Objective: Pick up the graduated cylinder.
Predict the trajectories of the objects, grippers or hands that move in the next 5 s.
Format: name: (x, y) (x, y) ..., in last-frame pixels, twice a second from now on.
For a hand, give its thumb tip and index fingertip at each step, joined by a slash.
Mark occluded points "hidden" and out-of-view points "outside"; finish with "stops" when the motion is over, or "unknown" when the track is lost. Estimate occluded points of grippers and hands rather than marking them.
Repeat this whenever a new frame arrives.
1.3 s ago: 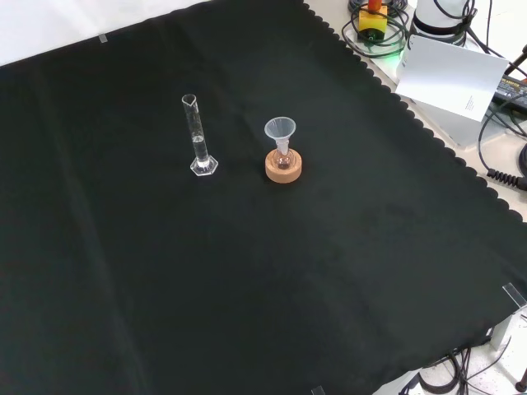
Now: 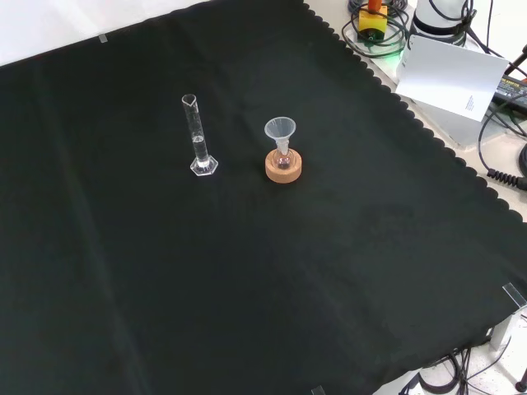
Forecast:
five-fingered robot hand: outside outside (220, 32)/(165, 20) (210, 58)/(156, 49) (201, 84)/(148, 78) (199, 93)/(155, 94) (205, 105)/(164, 109) (209, 114)/(167, 120) (213, 117)/(172, 126) (216, 122)/(177, 132) (217, 127)/(180, 138)

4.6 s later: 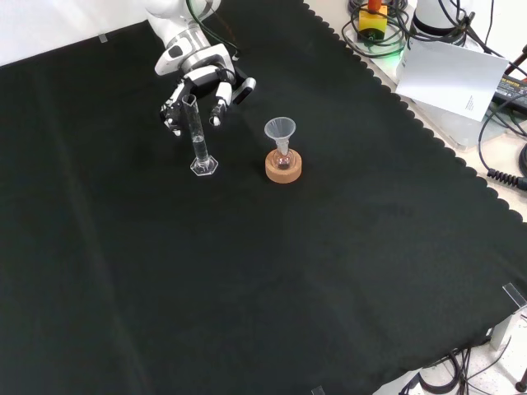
glass graduated cylinder: (198, 137) (198, 137) (198, 137) (198, 137) (198, 137) (198, 137) (198, 137) (198, 137) (195, 134) (198, 134) (199, 126)
five-fingered robot hand: (217, 123)/(178, 133) (217, 128)/(181, 139) (217, 134)/(184, 145) (216, 137)/(185, 148) (214, 136)/(184, 148) (215, 140)/(186, 152) (214, 141)/(187, 153) (215, 142)/(190, 154) (209, 136)/(186, 147) (209, 136)/(188, 146) (211, 129)/(191, 138)

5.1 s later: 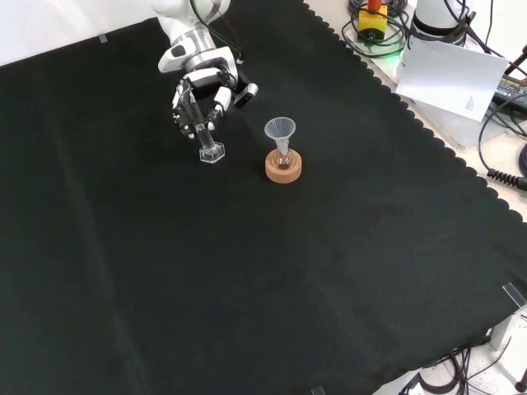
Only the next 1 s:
glass graduated cylinder: (199, 124) (198, 103) (220, 84)
five-fingered robot hand: (211, 128)/(192, 136) (211, 109)/(190, 115) (233, 91)/(210, 94)

